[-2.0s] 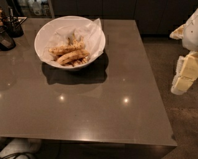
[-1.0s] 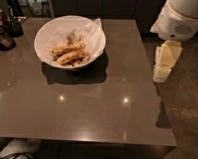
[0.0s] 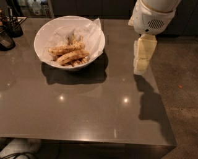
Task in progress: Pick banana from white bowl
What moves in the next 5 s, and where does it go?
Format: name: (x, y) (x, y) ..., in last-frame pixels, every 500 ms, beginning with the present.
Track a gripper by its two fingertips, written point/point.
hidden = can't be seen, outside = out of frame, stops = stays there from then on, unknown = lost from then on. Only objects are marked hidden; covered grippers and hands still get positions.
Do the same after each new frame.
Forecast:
robot gripper: (139, 73)/(129, 24) (130, 70)/(117, 20) (125, 68)/(110, 18) (107, 65)/(87, 19) (95, 65)/(73, 24) (90, 65)/(71, 31) (87, 63)/(71, 34) (83, 61)/(69, 36) (78, 60)/(67, 40) (76, 59)/(67, 43) (75, 58)/(67, 44)

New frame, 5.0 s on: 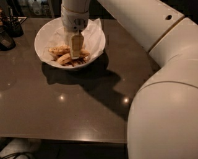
robot gripper: (75, 58)/(67, 44) (75, 59)/(67, 47) (75, 61)/(68, 50) (75, 61)/(69, 50) (76, 60)/(69, 50) (75, 62)/(69, 51) (75, 64)/(69, 53) (76, 64)/(70, 53) (75, 62)/(71, 53) (75, 61)/(71, 52) (75, 59)/(71, 50)

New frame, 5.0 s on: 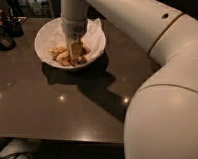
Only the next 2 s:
ripe spotted banana: (73, 53) (71, 52) (68, 53) (64, 55) (57, 59)
robot gripper: (75, 59)/(71, 50) (74, 57)/(70, 48) (71, 58)/(66, 49) (65, 61)/(61, 52) (56, 68)/(54, 57)

